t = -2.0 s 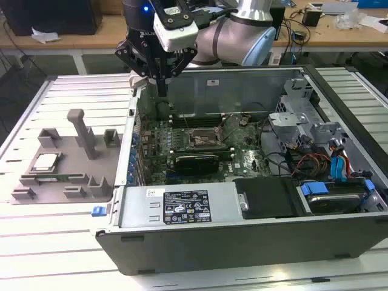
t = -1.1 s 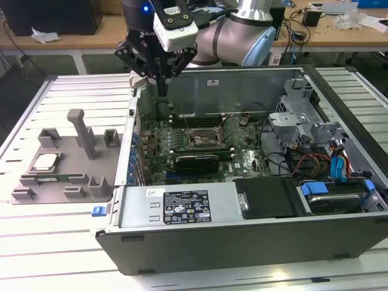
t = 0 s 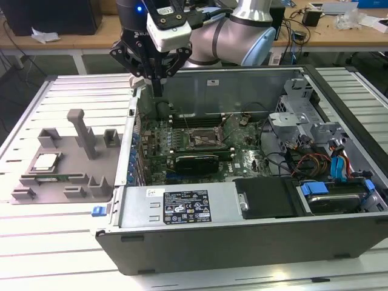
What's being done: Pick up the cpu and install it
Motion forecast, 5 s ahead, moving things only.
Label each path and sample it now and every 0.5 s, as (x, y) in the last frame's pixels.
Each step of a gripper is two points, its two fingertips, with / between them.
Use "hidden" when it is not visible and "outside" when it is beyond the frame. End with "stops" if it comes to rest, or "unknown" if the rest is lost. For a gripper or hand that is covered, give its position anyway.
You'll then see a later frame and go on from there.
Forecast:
gripper: (160, 95)/(160, 95) (159, 95)/(159, 95) (158, 95)/(157, 95) (153, 95)/(153, 95) (146, 95)/(146, 95) (142, 95)/(141, 95) (137, 95)/(137, 95) (133, 95)/(133, 95) (129, 95)/(128, 95) (122, 95)/(122, 95) (118, 95)/(117, 95)

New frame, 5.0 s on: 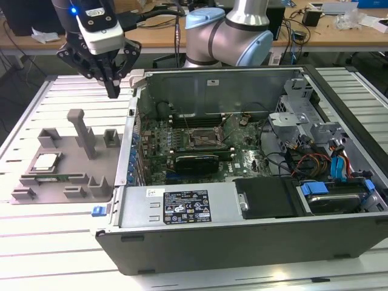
gripper: (118, 95)/(117, 95) (114, 95)/(114, 95) (109, 96)/(109, 96) (105, 96)/(105, 96) (97, 97)/(97, 97) (86, 98)/(85, 98) (74, 101)/(74, 101) (66, 107)/(66, 107) (61, 111)/(60, 111) (53, 115)/(53, 115) (47, 118)/(47, 118)

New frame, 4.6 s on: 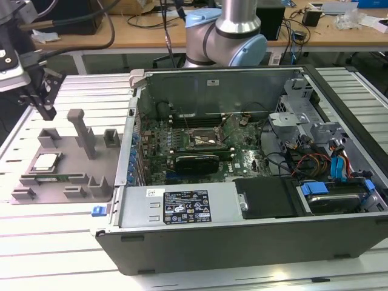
gripper: (52, 116)/(52, 116) (46, 119)/(45, 119) (43, 121)/(43, 121) (42, 121)/(42, 121) (42, 122)/(42, 122) (42, 122)/(42, 122) (42, 122)/(42, 122) (42, 122)/(42, 122) (42, 122)/(41, 122) (40, 126)/(40, 126) (37, 128)/(37, 128)

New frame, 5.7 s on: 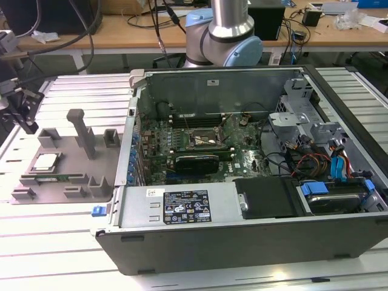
gripper: (33, 130)/(33, 130) (32, 132)/(32, 132) (34, 137)/(34, 137) (36, 142)/(36, 142) (37, 146)/(37, 146) (37, 151)/(37, 151) (39, 155)/(39, 155) (41, 158)/(41, 158) (41, 158)/(41, 158) (45, 158)/(37, 158) (50, 157)/(31, 157)

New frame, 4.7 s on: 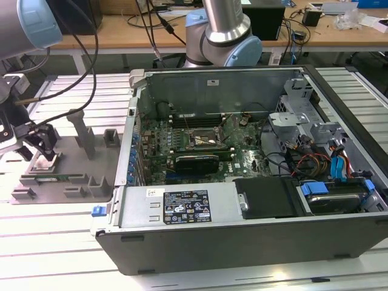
gripper: (48, 158)/(34, 158) (53, 158)/(29, 158) (55, 158)/(32, 159) stops

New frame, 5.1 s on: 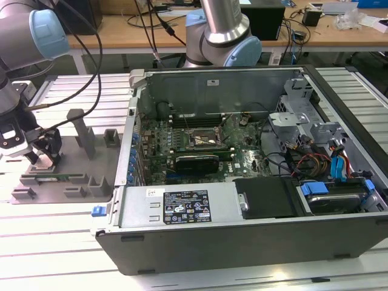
square silver CPU: (45, 161) (44, 160) (42, 158) (40, 155) (37, 150) (35, 148) (32, 145) (30, 142) (29, 141) (27, 136) (25, 134)
gripper: (57, 160)/(35, 160) (55, 160)/(37, 160) (53, 157)/(35, 157) (51, 154)/(32, 154) (49, 150)/(29, 150) (47, 147)/(27, 147) (45, 144)/(25, 144) (43, 141)/(23, 141) (42, 139)/(22, 139) (40, 136)/(20, 137) (37, 131)/(16, 131)

